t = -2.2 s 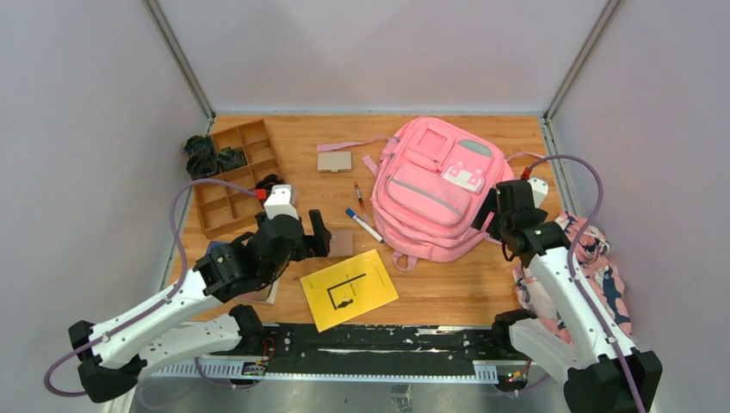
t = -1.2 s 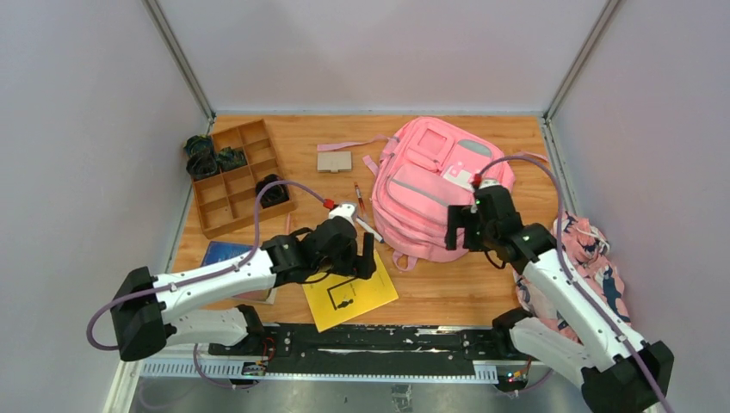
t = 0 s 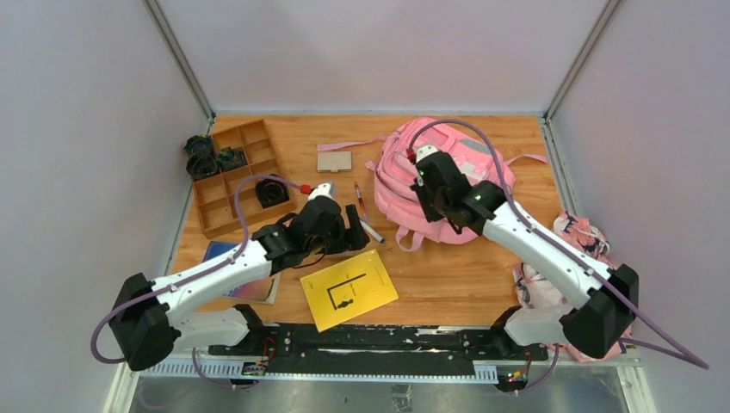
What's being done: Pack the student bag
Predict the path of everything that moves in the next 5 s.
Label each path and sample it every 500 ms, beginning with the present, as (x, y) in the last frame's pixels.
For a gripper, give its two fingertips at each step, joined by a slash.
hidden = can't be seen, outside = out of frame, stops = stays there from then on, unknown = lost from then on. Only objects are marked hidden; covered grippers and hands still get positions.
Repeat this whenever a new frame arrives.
pink backpack: (441, 183) (443, 185) (445, 188) (445, 192) (453, 204) (463, 211) (463, 207) (464, 202) (473, 201) (484, 211) (488, 209)
robot's left gripper: (340, 242)/(367, 238) (363, 231)/(390, 226) (361, 236)/(389, 231) (366, 237)/(395, 231) (388, 238)/(401, 235) (417, 197)/(417, 197) (386, 234)/(416, 235) (405, 252)/(411, 252) (384, 205)/(405, 204) (320, 233)/(351, 234) (297, 267)/(328, 264)
robot's right gripper: (428, 206)/(428, 206) (429, 225)/(430, 225) (425, 226)/(425, 226) (436, 190)/(436, 190) (475, 183)/(475, 183) (477, 195)/(477, 195) (468, 199)/(468, 199) (470, 196)/(470, 196) (470, 197)/(470, 197) (465, 214)/(466, 214) (404, 225)/(434, 217)

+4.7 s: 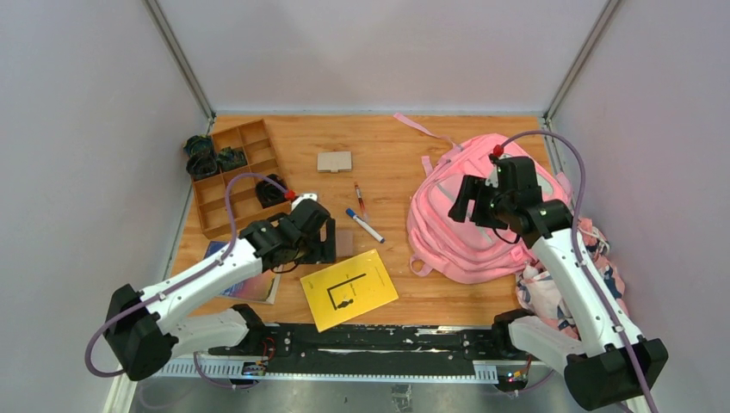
yellow book: (349, 290) (349, 290) (349, 290) (350, 290) (350, 291) (357, 294) (360, 294) (359, 293) (360, 292) (357, 277) (353, 269)
robot's left gripper: (301, 255)/(333, 254) (294, 275)/(325, 271) (299, 297)/(328, 289) (309, 293)/(335, 283) (309, 293)/(330, 286) (315, 290)/(315, 290) (309, 287)/(330, 279) (314, 295)/(340, 285) (318, 292)/(338, 284) (336, 268)/(347, 261) (339, 257)/(343, 255)
robot's right gripper: (450, 213)/(476, 218) (382, 259)/(408, 250) (373, 287)/(398, 282) (379, 285)/(390, 283) (387, 282)/(387, 282) (397, 292)/(397, 292) (384, 289)/(400, 286) (381, 280)/(398, 279) (381, 280)/(397, 281) (376, 280)/(391, 283) (376, 283)/(390, 286)

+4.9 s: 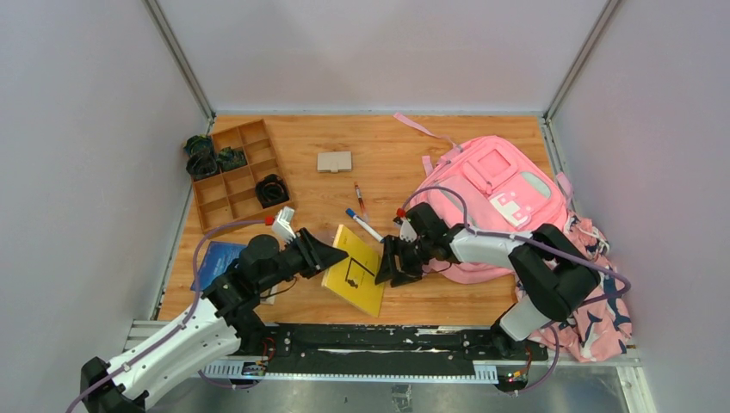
pink backpack: (489, 209) (489, 209) (489, 209) (489, 209) (489, 209) (481, 204) (478, 207) (478, 210) stops
yellow book: (355, 270) (348, 265) (342, 259) (346, 254) (353, 249) (366, 242) (367, 237) (362, 235) (363, 236) (366, 236) (385, 231)
robot's left gripper: (344, 257)/(348, 255) (328, 261)/(332, 260) (318, 249)/(322, 247) (329, 236)/(333, 234) (330, 236)/(334, 234) (344, 227)/(347, 225) (345, 223)/(349, 221) (339, 222)/(343, 220) (339, 222)/(343, 220) (343, 223)/(347, 221) (360, 215)/(363, 213)
robot's right gripper: (375, 282)/(390, 285) (377, 278)/(392, 280) (407, 226)/(427, 220) (423, 241)/(441, 232) (434, 242)/(435, 241) (435, 211)/(435, 211) (430, 225)/(430, 225) (420, 234)/(425, 233) (415, 236)/(425, 234) (423, 230)/(423, 230) (445, 201)/(445, 201)

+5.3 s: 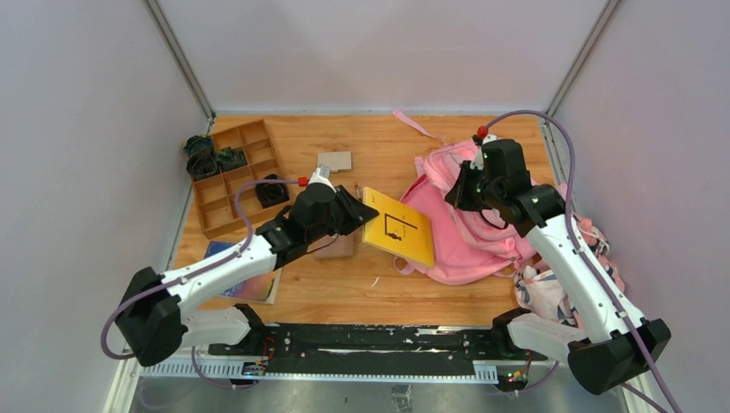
yellow book: (398, 227) (428, 198) (439, 197) (454, 205) (451, 211) (443, 221) (442, 222) (447, 223) (459, 220) (459, 219) hidden
robot's left gripper: (373, 213)/(377, 211) (407, 189)/(409, 186) (418, 190)/(420, 187) (431, 201)/(440, 188) (423, 210)/(442, 192) (403, 232)/(429, 220) (404, 224)/(426, 217) (403, 238)/(423, 233) (420, 228)/(444, 225) (326, 240)/(357, 241) (261, 258)/(295, 255)
robot's right gripper: (448, 197)/(448, 197) (444, 190)/(444, 190) (439, 190)/(439, 190) (430, 187)/(430, 187) (439, 189)/(439, 189) (441, 189)/(441, 189) (440, 191)/(440, 191) (439, 194)/(439, 194) (439, 195)/(439, 195) (437, 201)/(437, 201) (429, 223)/(444, 230)

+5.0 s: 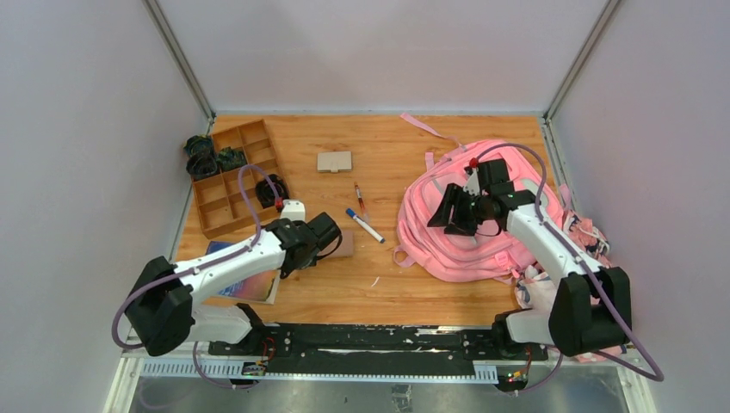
blue and orange paperback book: (238, 272) (238, 272) (238, 272) (234, 273) (234, 272) (235, 272) (237, 271) (239, 271) (261, 268) (283, 267) (285, 267)
robot's left gripper: (262, 259)/(297, 256) (258, 262)/(286, 265) (259, 261)/(282, 264) (272, 262)/(272, 262) (259, 252)/(278, 246) (238, 270)/(261, 251) (246, 267)/(267, 245) (254, 268)/(274, 252) (288, 268)/(309, 257) (279, 272)/(300, 252) (272, 281)/(294, 261)
robot's right gripper: (429, 224)/(443, 231) (430, 221)/(445, 227) (430, 221)/(443, 226) (430, 221)/(443, 226) (428, 221)/(442, 227) (394, 225)/(410, 223) (387, 240)/(402, 237) (389, 245)/(404, 241) (392, 248)/(407, 244) (386, 251)/(401, 247) (356, 276)/(370, 272)

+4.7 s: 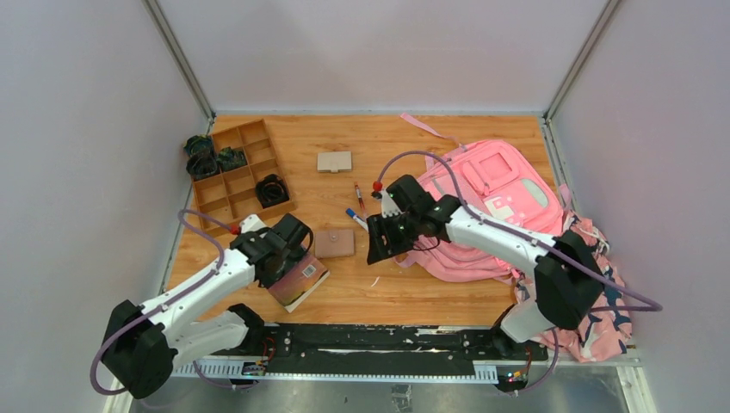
blue and orange paperback book: (285, 267) (285, 267) (285, 267) (287, 266) (287, 264) (287, 264) (286, 263) (283, 260) (278, 254) (277, 248) (285, 248)
robot's left gripper: (274, 275)/(295, 256) (269, 284)/(291, 264) (261, 294)/(282, 270) (263, 301)/(283, 277) (275, 291)/(287, 275) (272, 295)/(288, 274) (278, 283)/(279, 281) (273, 271)/(275, 268) (261, 262)/(265, 259) (260, 257)/(263, 254) (270, 256)/(274, 253)
robot's right gripper: (368, 262)/(382, 258) (350, 277)/(366, 273) (326, 270)/(341, 268) (312, 263)/(327, 262) (312, 266)/(326, 265) (311, 272)/(324, 271) (312, 273)/(325, 271) (311, 278)/(324, 276) (320, 245)/(334, 249) (300, 245)/(313, 254) (297, 247)/(302, 252)

